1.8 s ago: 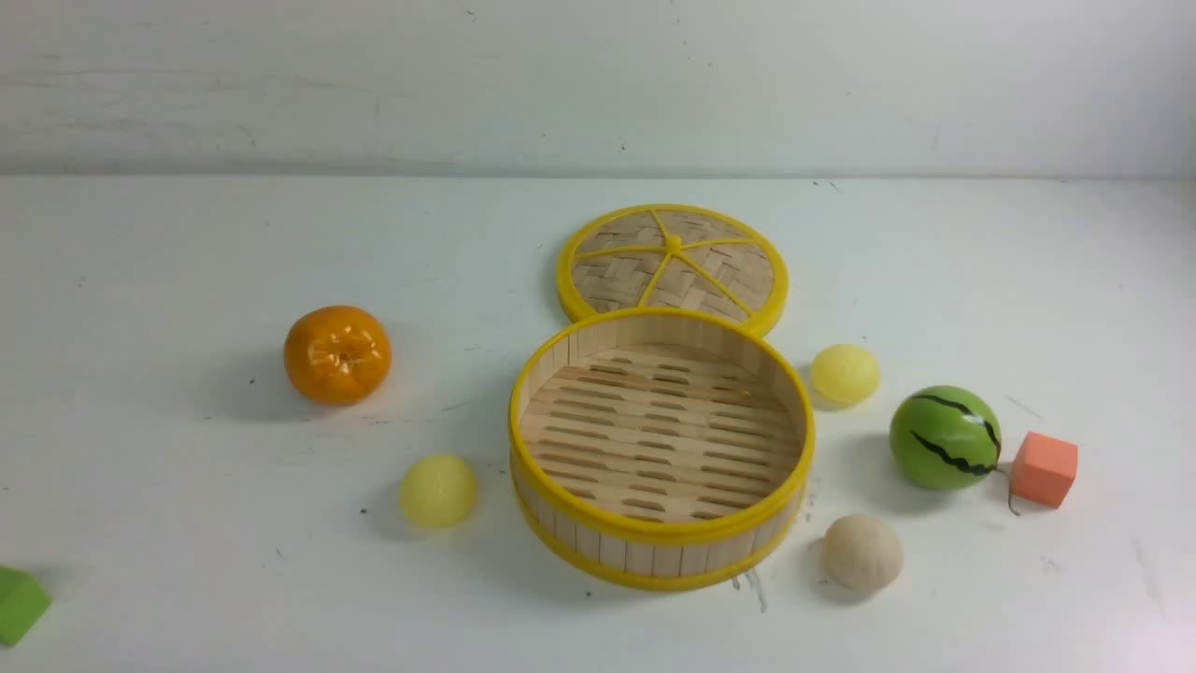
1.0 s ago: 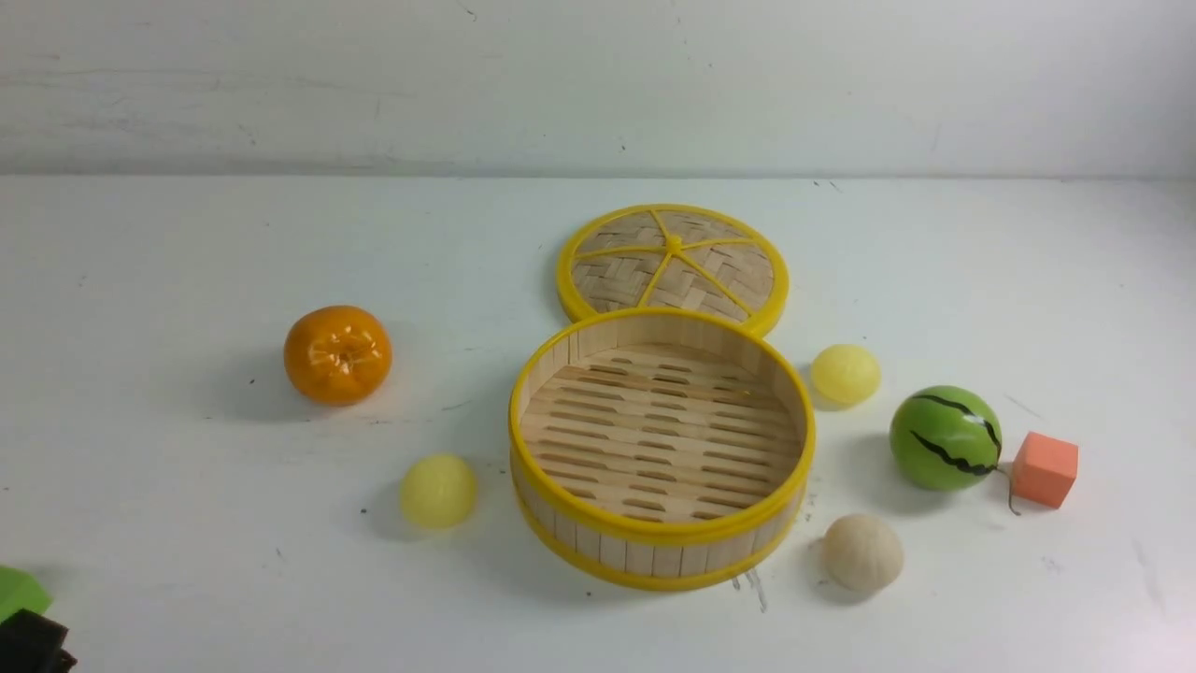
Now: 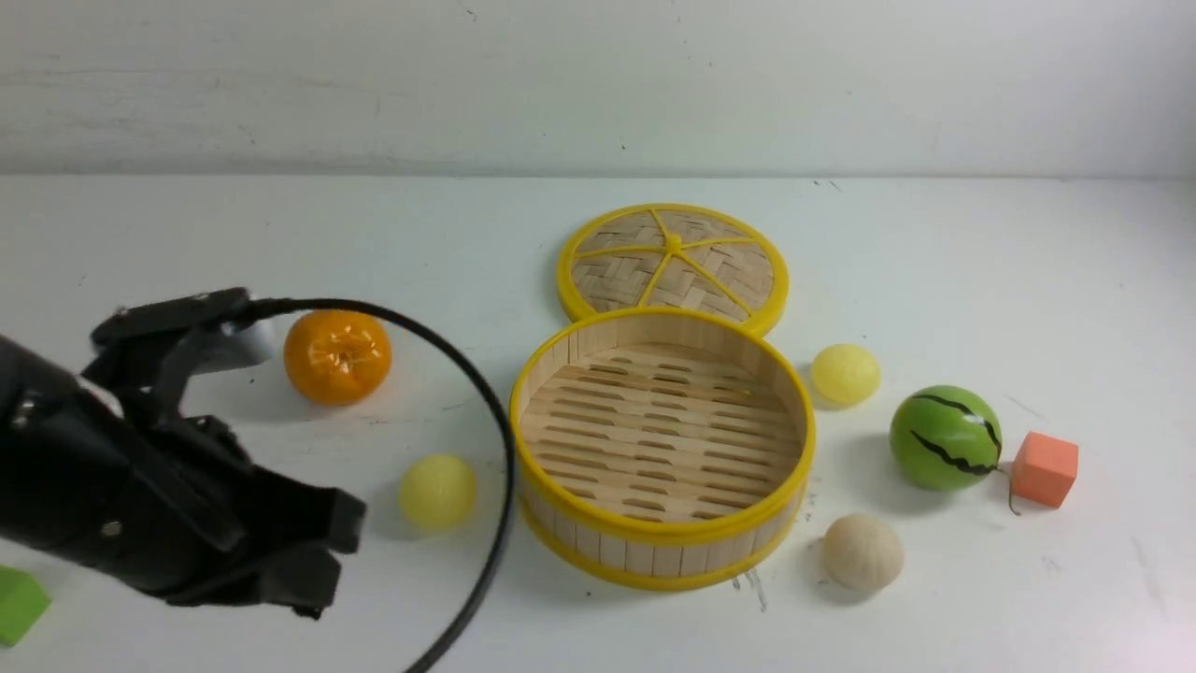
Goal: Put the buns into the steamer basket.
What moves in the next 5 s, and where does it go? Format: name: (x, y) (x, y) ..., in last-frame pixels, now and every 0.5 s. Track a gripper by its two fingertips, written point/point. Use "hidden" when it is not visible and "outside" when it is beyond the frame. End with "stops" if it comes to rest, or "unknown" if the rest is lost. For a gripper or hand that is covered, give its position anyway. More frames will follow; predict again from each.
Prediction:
yellow bun: (439, 492) (439, 492) (439, 492) (439, 492) (439, 493) (456, 478) (539, 399) (575, 384) (586, 382) stops
robot's left gripper: (309, 584)/(309, 584) (418, 499)/(419, 499) (419, 472)/(457, 479) (425, 490)/(456, 496) (424, 462)/(458, 469) (429, 472)/(459, 480) (485, 391)/(485, 391) (594, 363)/(594, 364) (552, 304)/(605, 321) (365, 234)/(365, 234) (177, 624)/(177, 624)

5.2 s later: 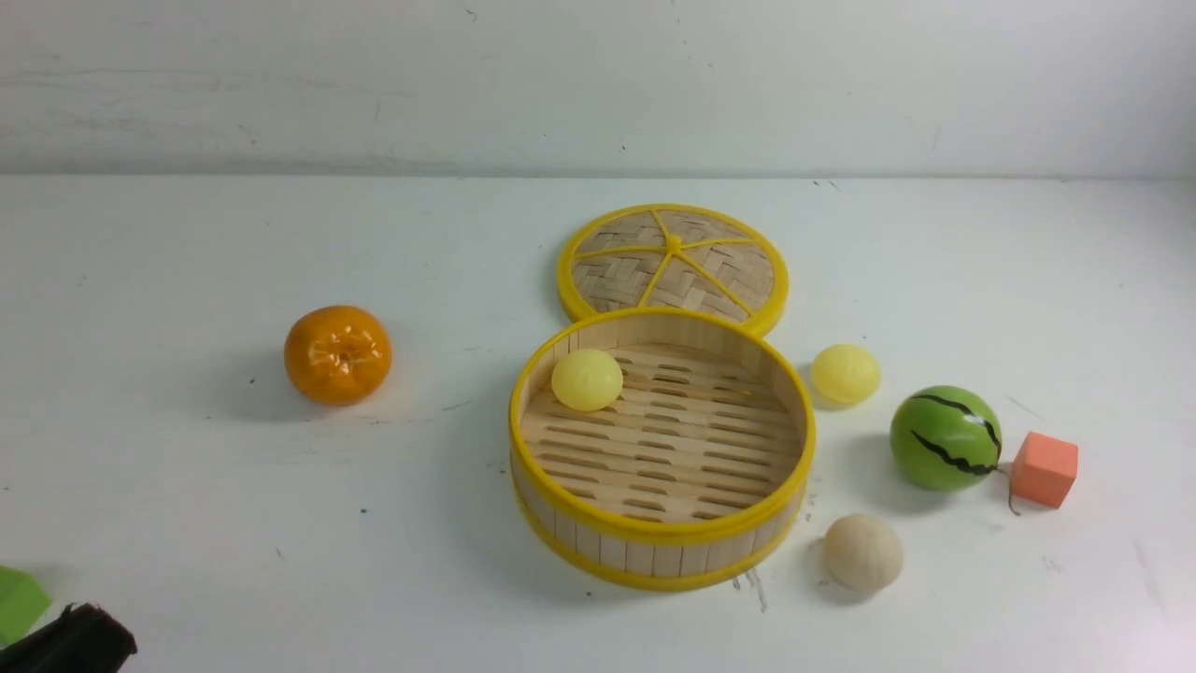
white bun: (861, 553) (861, 553) (861, 553) (861, 553) (861, 552) (863, 536) (836, 499) (720, 462) stops
robot's left gripper: (109, 637)/(109, 637) outside outside stops
robot's right gripper: outside outside outside (928, 550)/(949, 547) (843, 526)/(877, 520) (843, 526)/(870, 522) (830, 435)/(833, 434) (711, 443)/(730, 439) (834, 322)/(885, 317) (843, 340)/(874, 342) (835, 360)/(862, 361)

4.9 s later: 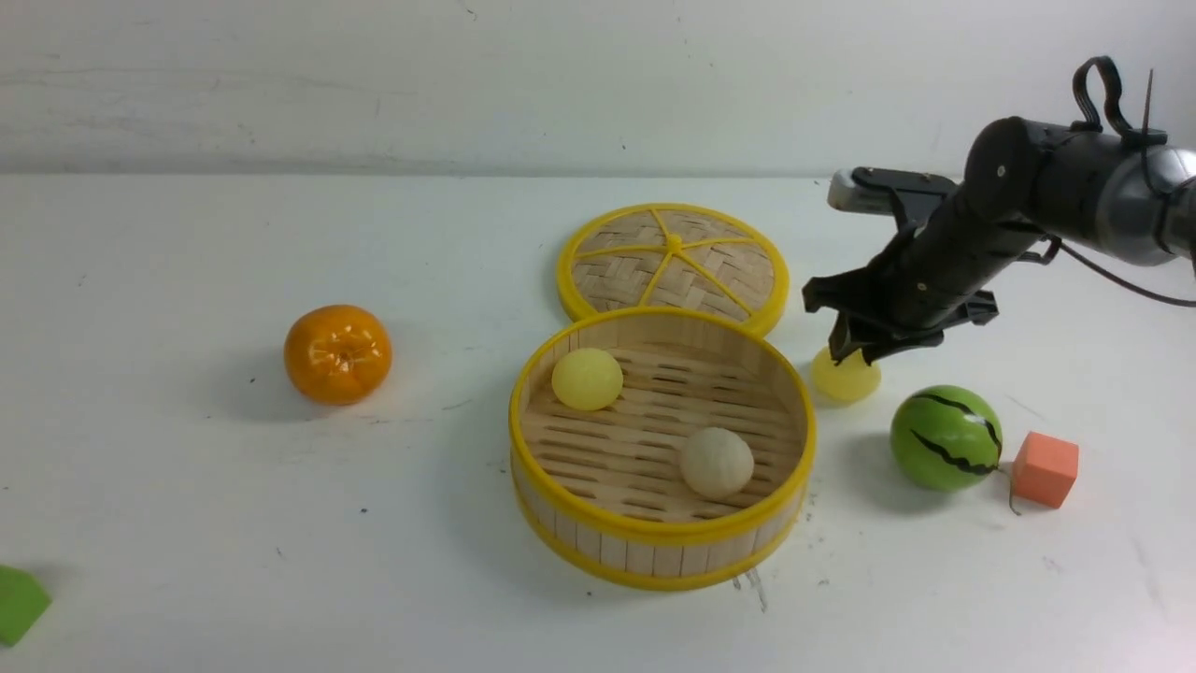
yellow bun: (845, 374) (822, 365) (718, 343) (673, 389) stops
robot's left gripper: outside outside outside outside outside outside outside outside outside (47, 644)/(62, 647) outside
robot's right gripper: (836, 352)/(866, 353) (854, 341)/(856, 341) (702, 325)/(705, 325) (662, 358)/(704, 350) (901, 380)/(918, 376) (1119, 580)/(1119, 580) outside outside stops

